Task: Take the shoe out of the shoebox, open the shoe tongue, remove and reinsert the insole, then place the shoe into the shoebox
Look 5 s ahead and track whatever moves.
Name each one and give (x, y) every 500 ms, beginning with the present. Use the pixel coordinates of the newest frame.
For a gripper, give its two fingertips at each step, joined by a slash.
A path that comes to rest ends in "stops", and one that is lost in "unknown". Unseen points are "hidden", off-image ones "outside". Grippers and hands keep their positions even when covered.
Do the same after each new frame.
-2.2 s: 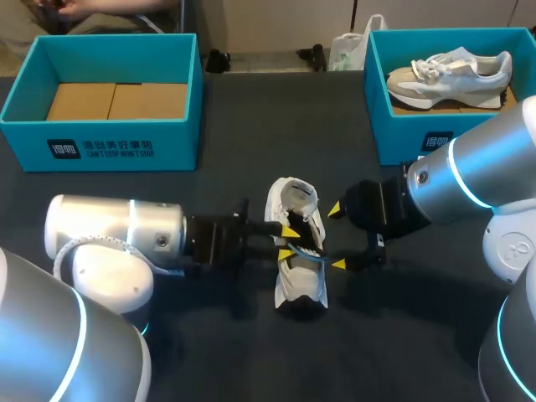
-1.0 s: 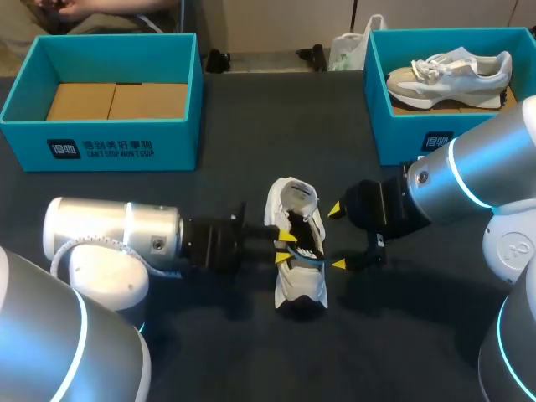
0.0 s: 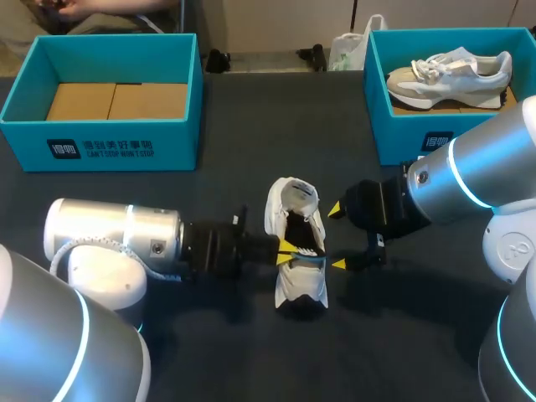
robot's left gripper: (295, 251)/(295, 253) (300, 243)/(298, 256) (298, 258)/(298, 259) (301, 245)/(298, 261) (298, 235)/(294, 256) (295, 222)/(287, 247) (287, 201)/(274, 225) (288, 180)/(257, 213) (284, 178)/(240, 206) (290, 185)/(241, 204) (298, 192)/(262, 200)
robot's right gripper: (337, 264)/(333, 221) (337, 264)/(333, 221) (337, 264)/(333, 221) (337, 264)/(333, 221) (337, 264)/(333, 221) (337, 264)/(333, 221) (337, 264)/(334, 221) (356, 257)/(357, 215) (381, 242)/(382, 201) (405, 222)/(409, 183) (427, 203)/(425, 163)

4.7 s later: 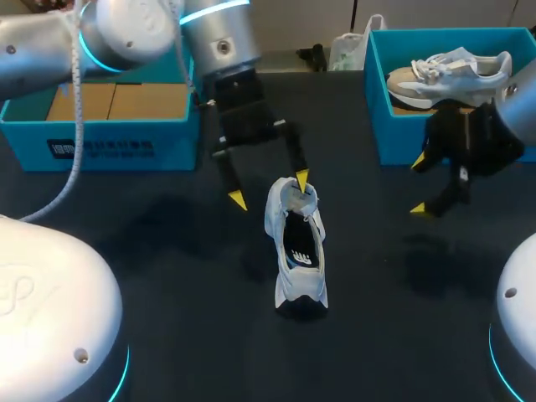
robot's left gripper: (299, 192)/(249, 208) (297, 194)/(275, 197) (304, 215)/(304, 215) (306, 242)/(305, 242) (301, 249)/(300, 249) (299, 259)/(299, 259) (298, 261)/(298, 261) (299, 275)/(298, 275) (301, 277)/(300, 277) (301, 282)/(300, 282) (302, 244)/(301, 244)
robot's right gripper: (417, 213)/(417, 174) (427, 202)/(424, 162) stops

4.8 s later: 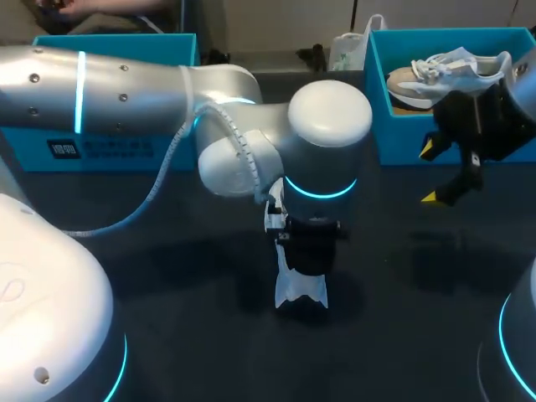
robot's left gripper: (304, 261)/(304, 261) (297, 235)/(295, 235) (313, 234)/(277, 234) (312, 232)/(267, 232) (317, 216)/(272, 217) (312, 194)/(267, 191) (303, 187)/(279, 185) (301, 194)/(282, 193) (303, 207)/(287, 206) (306, 220)/(286, 220) (304, 230)/(284, 230)

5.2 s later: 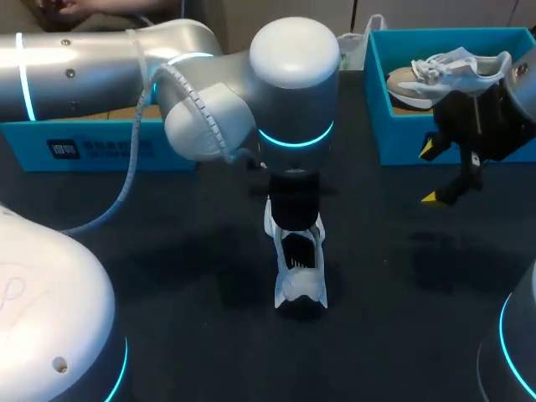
robot's left gripper: (302, 218)/(284, 219) (303, 230)/(287, 230) (299, 235)/(282, 237) (297, 226)/(271, 238) (291, 220)/(261, 252) (300, 226)/(285, 265) (299, 250)/(293, 283) (303, 268)/(301, 290) (303, 276)/(302, 297) (302, 288)/(302, 295) (298, 287)/(298, 290)

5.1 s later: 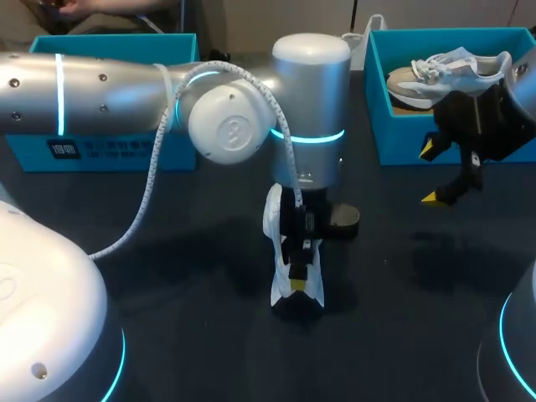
white sneaker with black logo: (295, 245) (291, 217) (287, 181) (287, 159) (287, 159) (281, 154) (251, 139) (204, 113) (140, 92) (76, 79) (36, 66)
robot's left gripper: (298, 284)/(298, 287) (291, 252)/(290, 255) (284, 208)/(282, 211) (283, 184)/(282, 187) (283, 184)/(282, 187) (276, 178)/(275, 181) (229, 158)/(227, 160) (175, 134)/(172, 136) (108, 113)/(105, 116) (39, 100)/(36, 102) outside

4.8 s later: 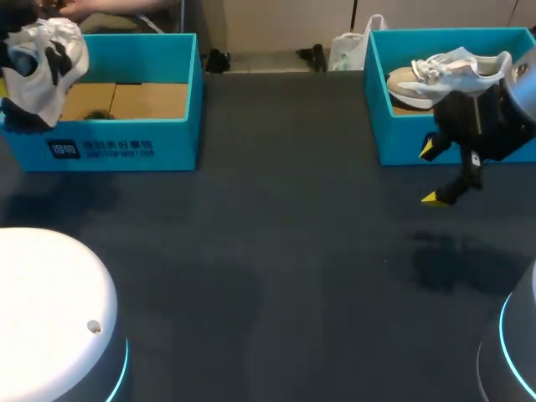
white sneaker with black logo: (43, 73) (23, 53) (24, 42) (24, 34) (23, 30) (32, 26) (46, 28) (56, 35) (60, 42) (64, 49) (72, 59)
robot's left gripper: (5, 94)/(1, 96) outside outside (1, 47)/outside (1, 45)/outside outside outside outside outside outside outside

